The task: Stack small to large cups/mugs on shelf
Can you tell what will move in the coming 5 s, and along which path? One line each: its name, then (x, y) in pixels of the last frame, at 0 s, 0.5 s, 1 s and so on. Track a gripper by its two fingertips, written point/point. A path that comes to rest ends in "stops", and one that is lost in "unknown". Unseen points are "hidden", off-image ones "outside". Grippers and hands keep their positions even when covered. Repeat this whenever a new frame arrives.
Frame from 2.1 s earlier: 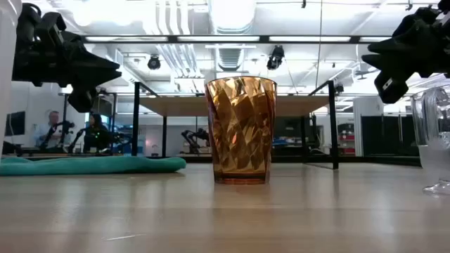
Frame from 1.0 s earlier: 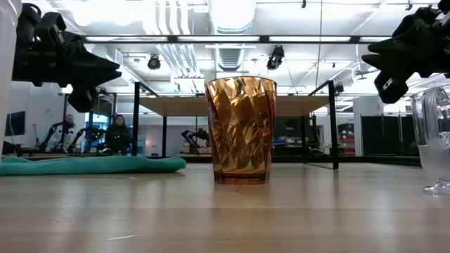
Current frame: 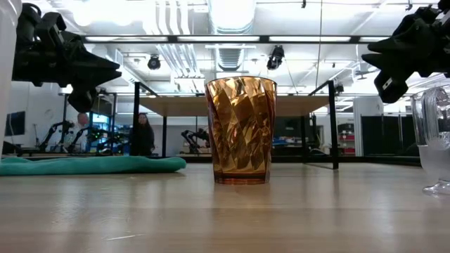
robot's right gripper: (367, 49)/(362, 56) outside (395, 2)/(385, 11) (424, 55)/(412, 63) (431, 70)/(421, 77) outside/(437, 72) (445, 81)/(430, 89) (420, 96)/(407, 102) (429, 90)/(415, 97) outside outside

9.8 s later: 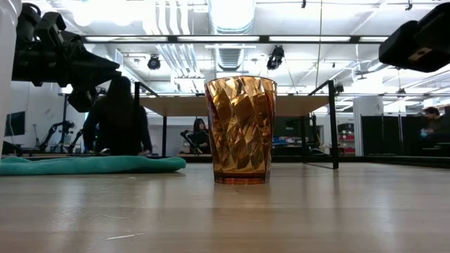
clear glass mug: hidden hidden hidden hidden (435, 65) (367, 39) (313, 36) (299, 58) (285, 79) stops
robot's right gripper: outside outside outside outside (449, 74)/(449, 75) (355, 23)/(355, 23) (295, 9)/(295, 9) (293, 47)/(293, 47) (286, 73)/(286, 73) stops

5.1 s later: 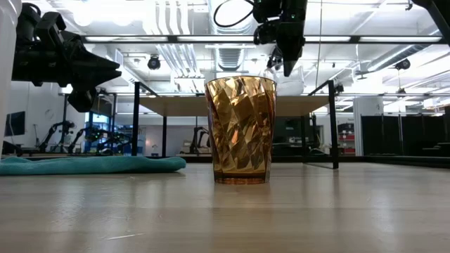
robot's left gripper: (118, 74)/(117, 69) (118, 74)/(117, 69) (118, 74)/(117, 69) (118, 74)/(117, 69) (118, 74)/(117, 69) (118, 74)/(117, 69) (119, 73)/(118, 69) (112, 28)/(109, 22) (125, 11)/(122, 6) outside outside
robot's right gripper: (285, 77)/(285, 77) (286, 79)/(286, 79) (285, 75)/(285, 76) (272, 40)/(273, 42) outside/(268, 3) outside outside outside outside outside outside

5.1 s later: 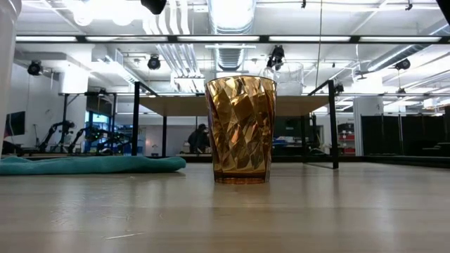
robot's left gripper: outside outside outside outside outside (228, 10)/(224, 4) outside outside outside outside outside
robot's right gripper: outside outside outside outside (338, 31)/(338, 37) (324, 48)/(324, 53) (324, 33)/(324, 40) stops

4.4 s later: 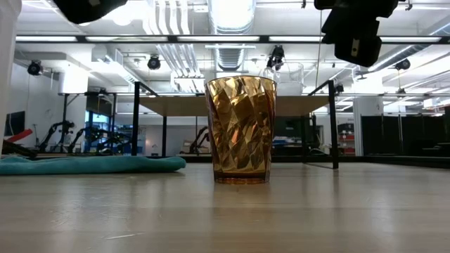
white mug: (4, 88) (4, 88) (4, 88) (4, 88) (9, 99) (8, 93) (13, 30) (179, 10) (216, 21) (221, 44) (225, 67)
robot's left gripper: outside outside outside outside (1, 32)/outside (2, 68)/outside (35, 3)/(35, 2) (185, 12)/(185, 11) (212, 30)/(212, 30) (215, 61)/(215, 61) (220, 72)/(220, 72)

